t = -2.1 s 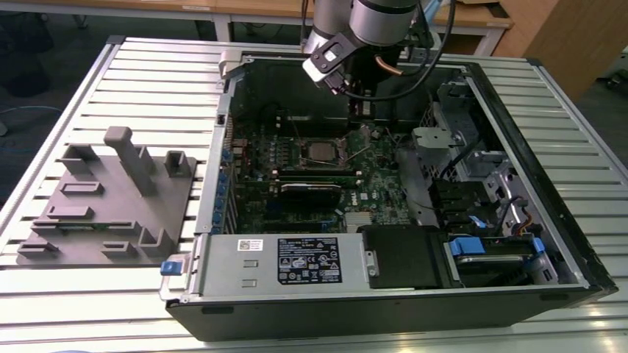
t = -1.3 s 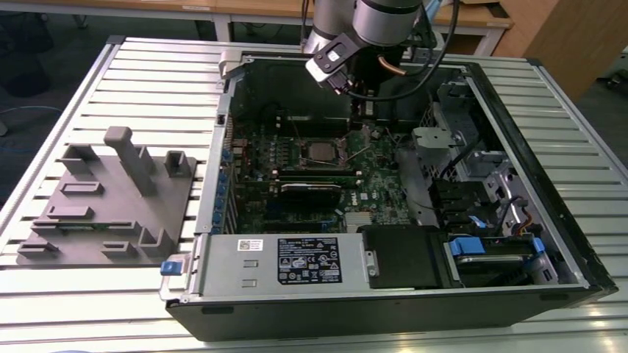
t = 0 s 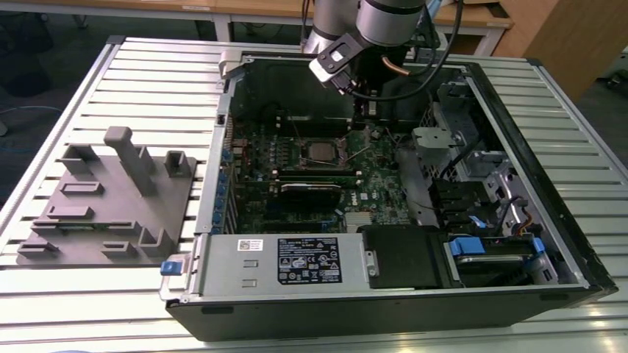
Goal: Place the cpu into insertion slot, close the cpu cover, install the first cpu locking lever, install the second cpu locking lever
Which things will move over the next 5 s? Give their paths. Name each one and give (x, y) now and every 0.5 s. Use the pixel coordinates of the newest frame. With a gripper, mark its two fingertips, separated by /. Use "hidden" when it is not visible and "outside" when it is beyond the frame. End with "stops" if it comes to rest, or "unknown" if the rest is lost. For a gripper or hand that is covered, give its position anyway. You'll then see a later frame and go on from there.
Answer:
gripper: (357, 130)/(357, 130) (358, 130)/(358, 130) (361, 130)/(361, 130) (366, 130)/(366, 130) (371, 130)/(371, 130) (376, 130)/(376, 130) (378, 131)/(378, 131) (378, 133)/(378, 133) stops

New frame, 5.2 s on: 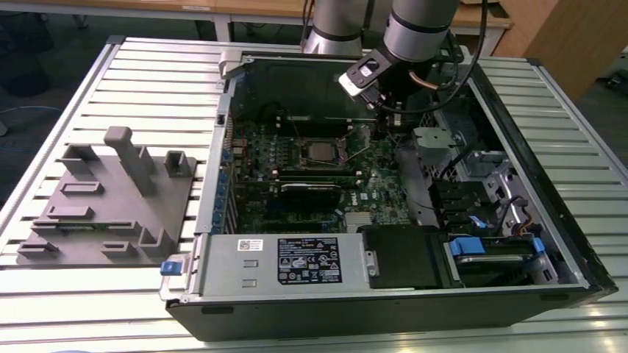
metal cpu locking lever: (357, 153) (356, 152) (355, 151) (353, 149) (349, 148) (345, 146) (341, 146) stops
gripper: (379, 138)/(379, 138) (376, 138)/(376, 138) (371, 138)/(371, 138) (365, 138)/(365, 138) (358, 138)/(358, 138) (353, 138)/(353, 137) (347, 137)/(347, 137) stops

